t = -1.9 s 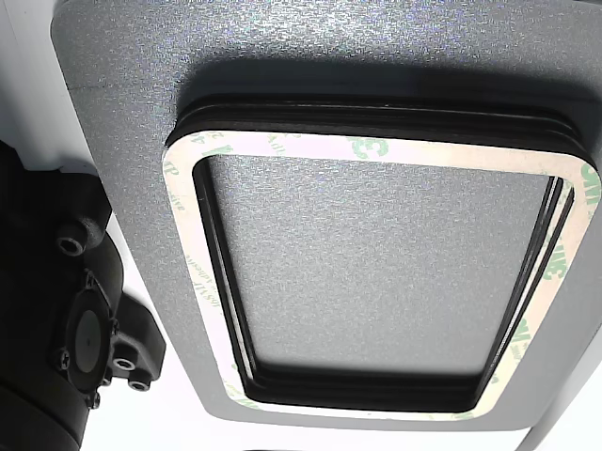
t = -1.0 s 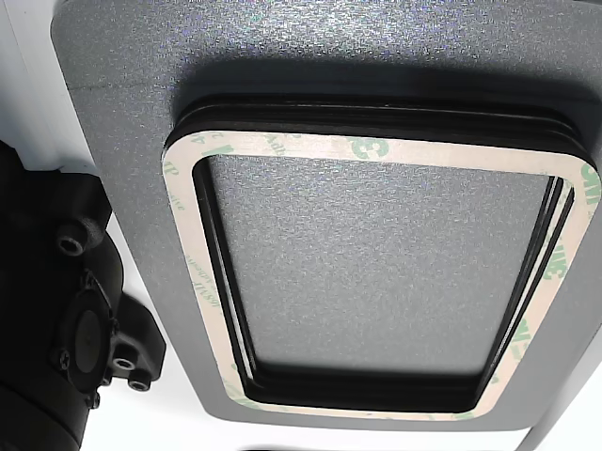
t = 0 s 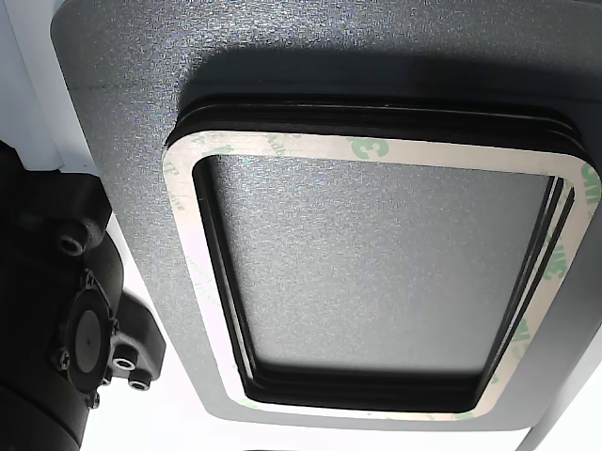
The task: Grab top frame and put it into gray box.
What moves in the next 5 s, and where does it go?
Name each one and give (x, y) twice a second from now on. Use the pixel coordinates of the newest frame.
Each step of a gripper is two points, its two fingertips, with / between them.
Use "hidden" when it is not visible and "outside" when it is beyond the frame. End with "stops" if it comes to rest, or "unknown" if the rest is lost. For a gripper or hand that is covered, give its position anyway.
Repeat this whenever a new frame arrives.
black frame with adhesive backing: (376, 270) (376, 270) (376, 270) (376, 270) (376, 270) (376, 270) (376, 270) (376, 270) (376, 270) (374, 271) (381, 286)
black robot gripper: outside outside (553, 354)/(600, 371) (547, 333)/(600, 351) (538, 299)/(597, 316) (529, 264)/(594, 282) (521, 255)/(590, 273) (514, 252)/(586, 271) (507, 249)/(582, 268) (507, 245)/(576, 264) (525, 260)/(580, 273)

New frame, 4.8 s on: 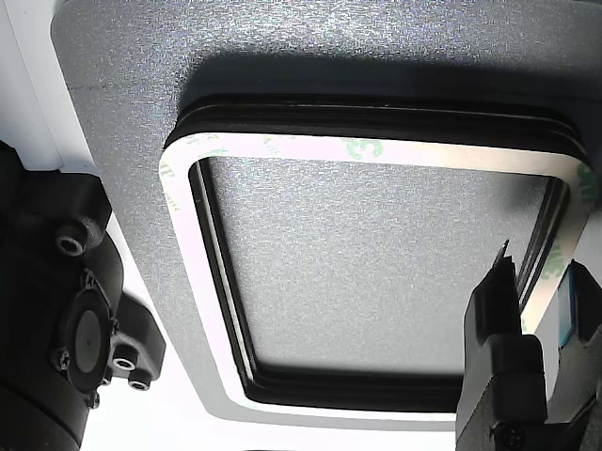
black frame with adhesive backing: (373, 272) (392, 307) (404, 329) hidden hidden hidden hidden hidden hidden hidden hidden
black frame with adhesive backing: (375, 263) (391, 265) (401, 267) stops
black frame with adhesive backing: (374, 256) (390, 257) (400, 258) stops
black frame with adhesive backing: (373, 247) (389, 249) (399, 250) stops
black robot gripper: (507, 242)/(573, 260) (553, 288)/(591, 291) (580, 315)/(600, 310) outside outside outside outside outside outside outside outside

